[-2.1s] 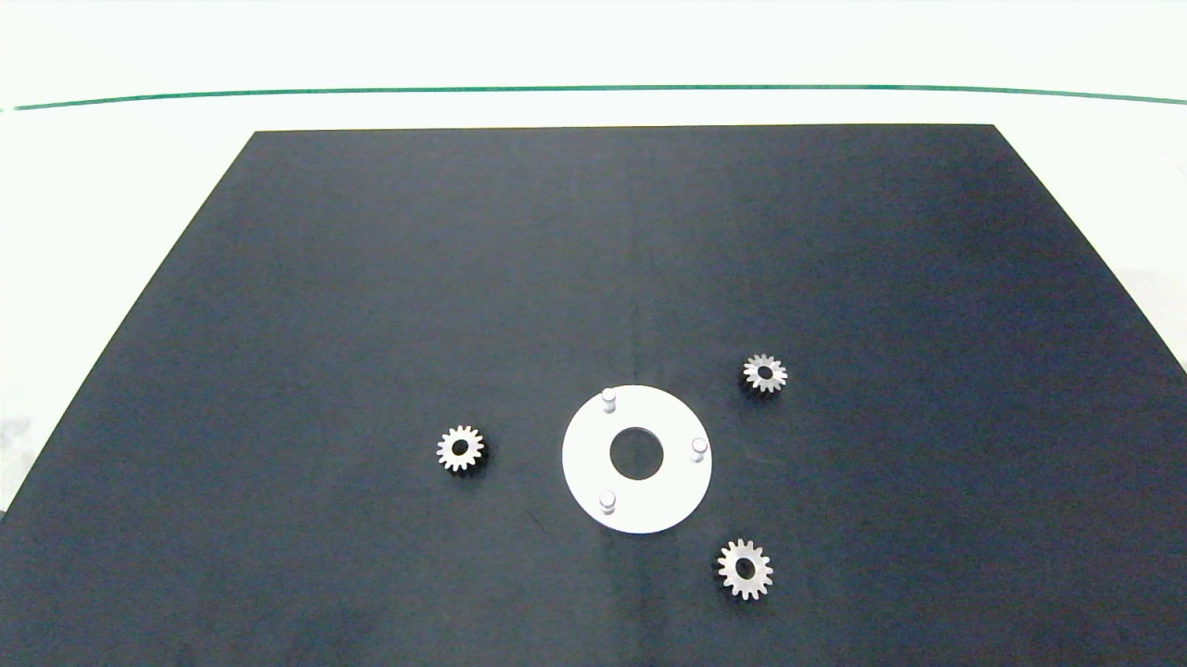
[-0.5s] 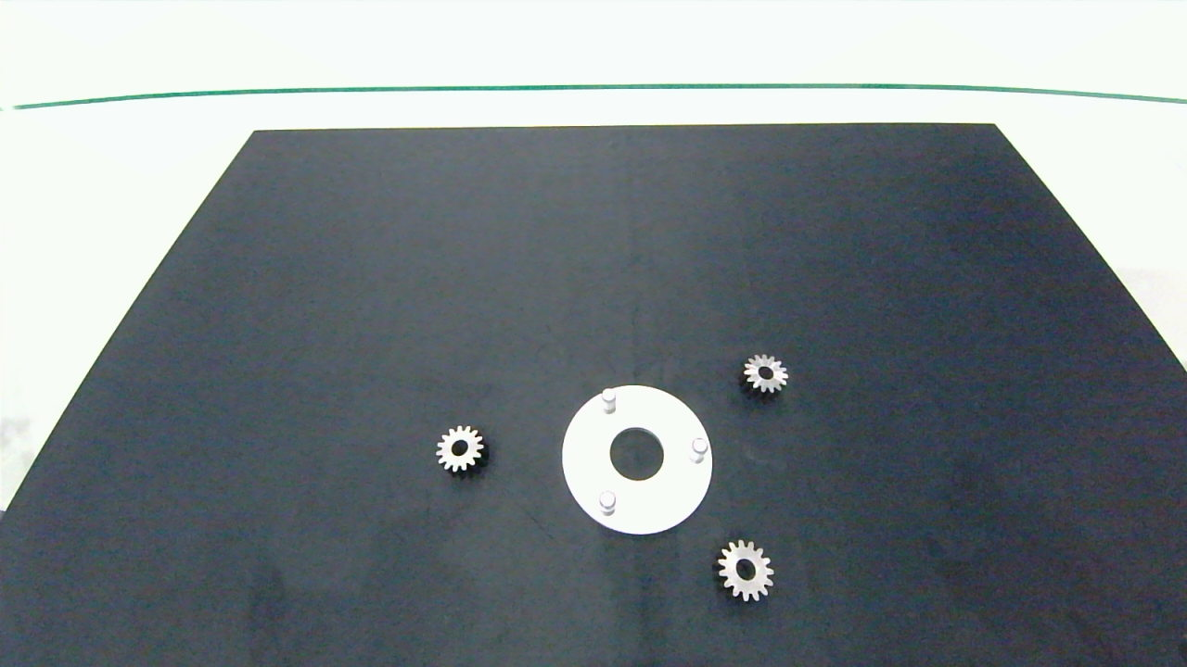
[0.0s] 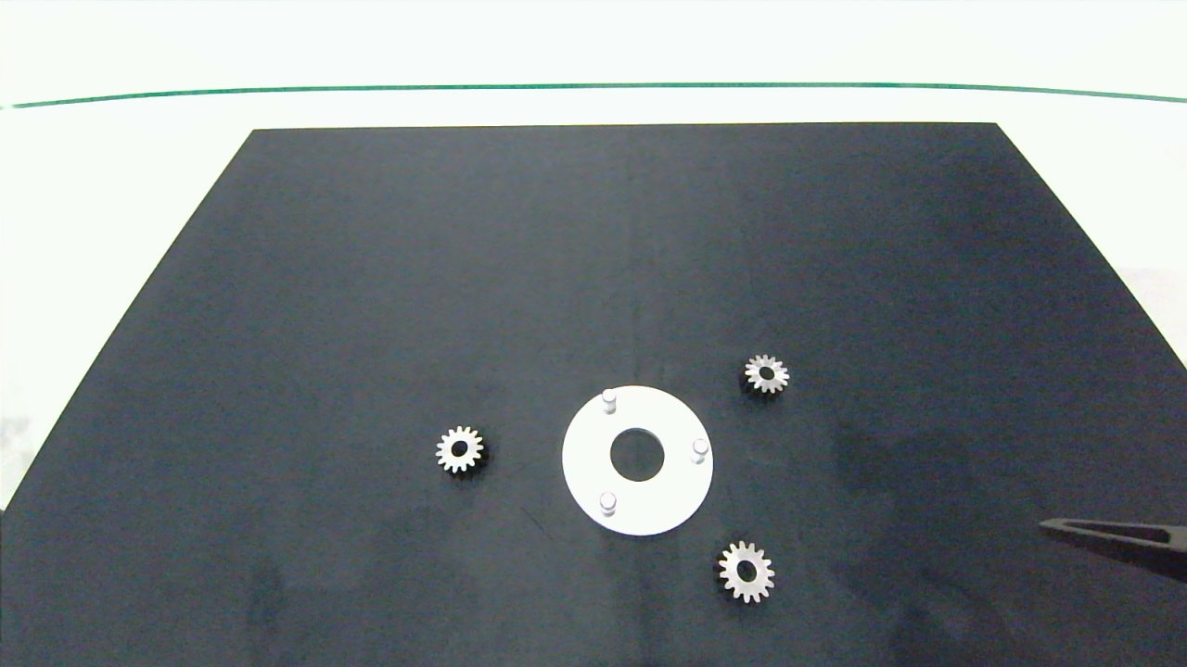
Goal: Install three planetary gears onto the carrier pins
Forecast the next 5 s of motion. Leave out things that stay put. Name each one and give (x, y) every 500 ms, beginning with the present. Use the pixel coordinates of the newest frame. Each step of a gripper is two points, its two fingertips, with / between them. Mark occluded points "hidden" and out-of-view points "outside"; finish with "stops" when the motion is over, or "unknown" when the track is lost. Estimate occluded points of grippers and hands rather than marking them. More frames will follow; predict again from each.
small metal gear: (746, 572) (746, 572) (746, 572) (746, 572) (746, 572) (746, 572) (745, 572) (744, 571) (746, 572) (742, 529) (739, 485)
robot's right gripper: (996, 652)/(1063, 517) (900, 656)/(958, 523) (820, 621)/(883, 510) (773, 643)/(831, 529) (743, 624)/(790, 534) (729, 602)/(769, 531) (728, 593)/(759, 540) (722, 570)/(746, 533) (734, 567)/(747, 546) (746, 565)/(751, 557) (750, 521)/(755, 515)

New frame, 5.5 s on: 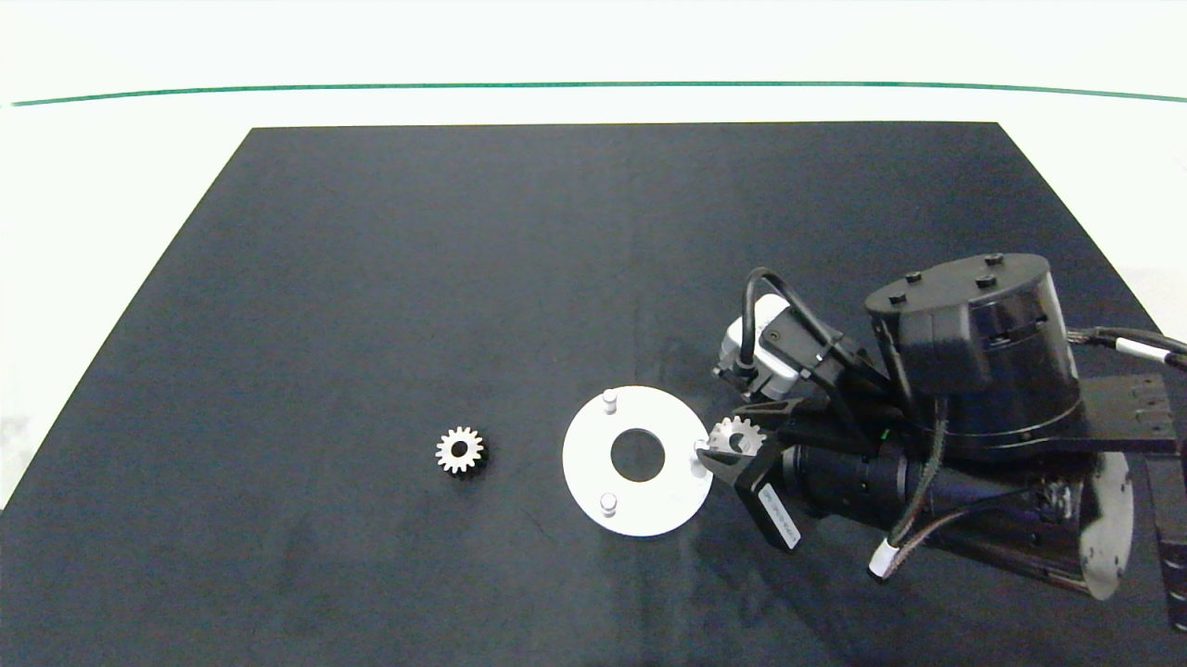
small metal gear: (736, 445) (708, 437) (702, 435) (699, 436) (699, 440) (699, 443) stops
robot's right gripper: (725, 431)/(730, 426) (701, 423)/(706, 419) (697, 422)/(702, 418) (694, 421)/(698, 417) (693, 426)/(698, 422) (694, 429)/(699, 425) (695, 430)/(699, 426) (661, 466)/(737, 398) (665, 463)/(741, 397) (726, 387)/(816, 328) (744, 374)/(830, 329)

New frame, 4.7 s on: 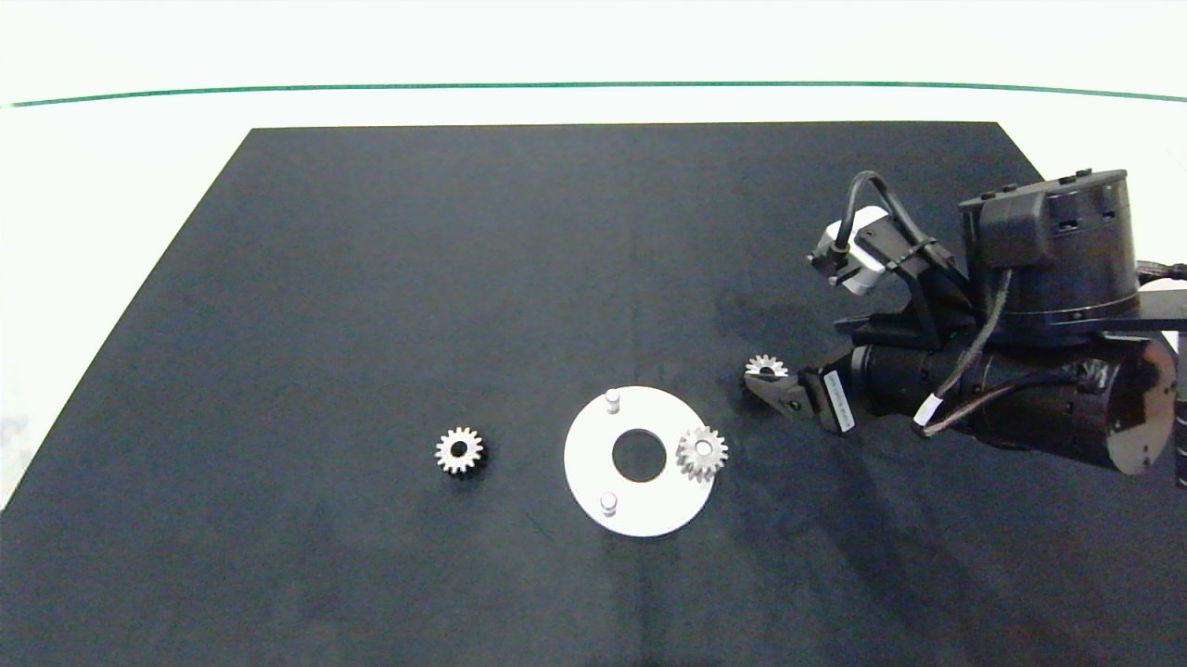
small metal gear: (764, 376) (764, 376) (764, 376) (764, 376) (764, 376) (764, 376) (764, 376) (764, 376) (737, 361) (686, 372) (635, 385)
robot's right gripper: (757, 372)/(846, 322) (730, 384)/(810, 342) (732, 391)/(797, 356) (743, 386)/(796, 358) (750, 378)/(790, 358) (754, 377)/(782, 363) (760, 376)/(776, 368) (763, 376)/(771, 372) (740, 346)/(750, 340) (679, 373)/(689, 366) (632, 382)/(641, 374)

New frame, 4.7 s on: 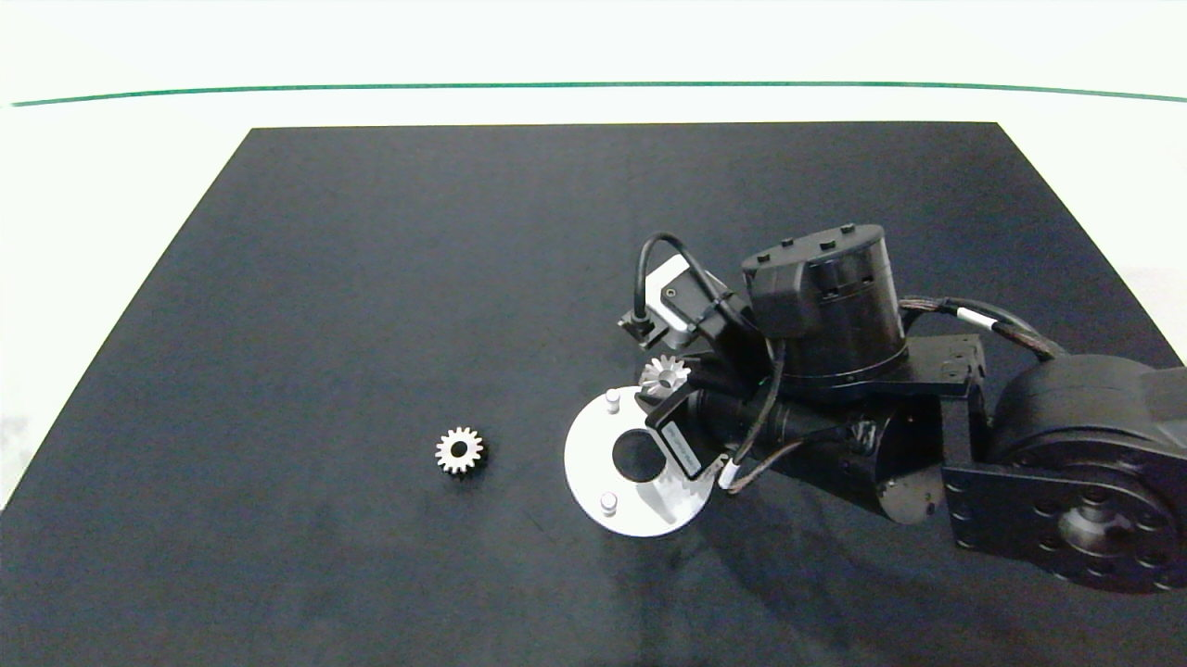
small metal gear: (664, 382) (620, 387) (613, 390) stops
robot's left gripper: outside outside outside outside outside outside outside (210, 517)/(321, 582) (335, 484)/(427, 552) (392, 438)/(481, 498) (423, 429)/(508, 485)
robot's right gripper: (662, 376)/(671, 368) (618, 383)/(627, 376) (611, 389)/(620, 381) (583, 415)/(658, 352) (581, 410)/(657, 349) (669, 349)/(769, 286) (1079, 370)/outside outside outside stops

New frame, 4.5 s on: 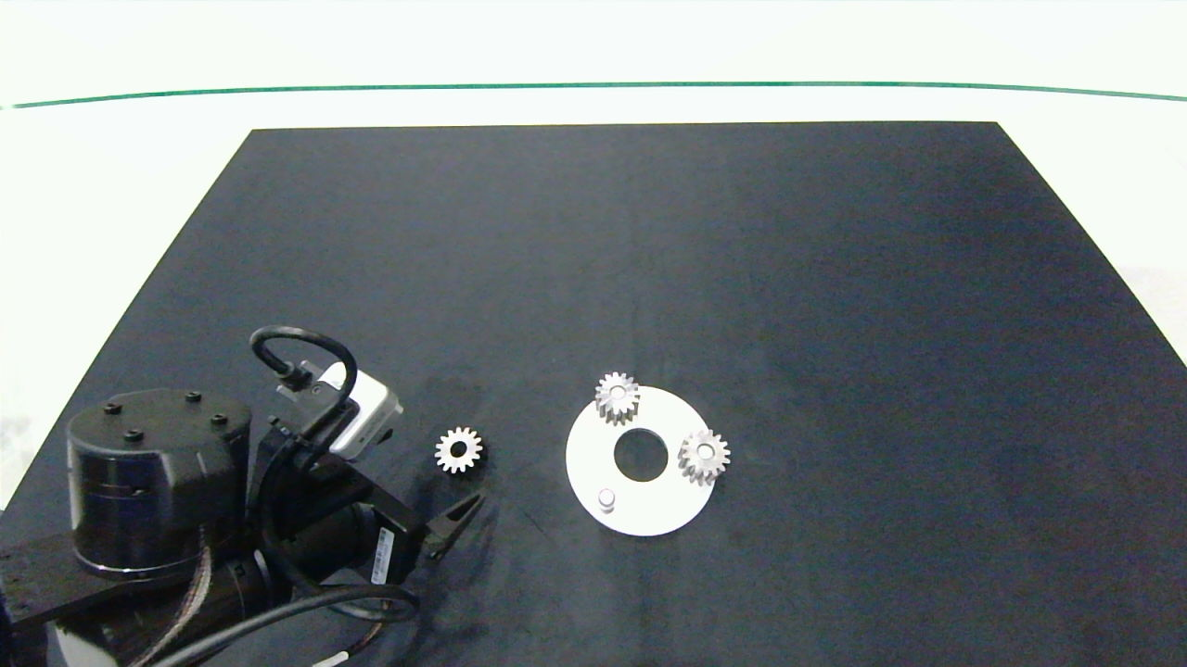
small metal gear: (460, 450) (460, 450) (460, 450) (460, 450) (460, 450) (460, 450) (462, 451) (463, 452) (451, 447) (442, 445) (486, 474)
robot's left gripper: (389, 438)/(478, 498) (421, 430)/(506, 485) (431, 432)/(505, 481) (435, 437)/(496, 478) (442, 439)/(490, 471) (448, 443)/(483, 467) (456, 446)/(479, 462) (462, 454)/(473, 461) (461, 460)/(466, 463) (442, 438)/(448, 441) (470, 472)/(476, 477)

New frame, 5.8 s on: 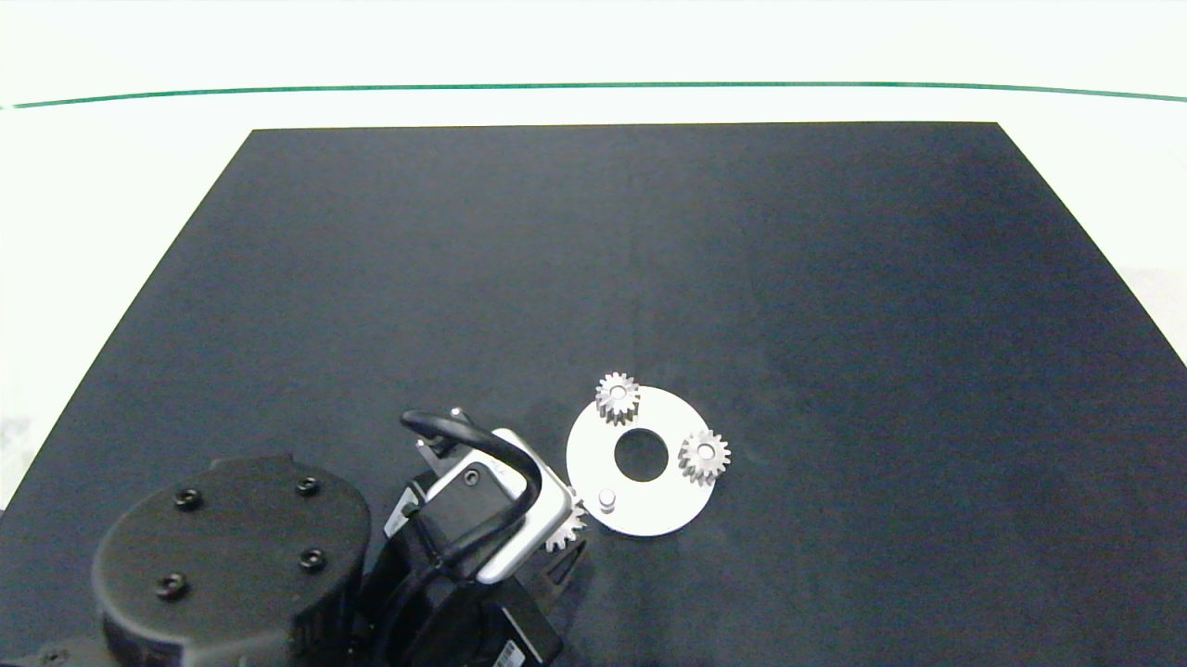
robot's left gripper: (560, 513)/(566, 519) (590, 517)/(595, 524) (626, 504)/(632, 511) (626, 492)/(631, 499) (620, 484)/(626, 490) (606, 484)/(611, 490) (605, 487)/(610, 493) (617, 484)/(621, 490) (610, 490)/(615, 496) (568, 446)/(647, 539) (566, 449)/(644, 542)

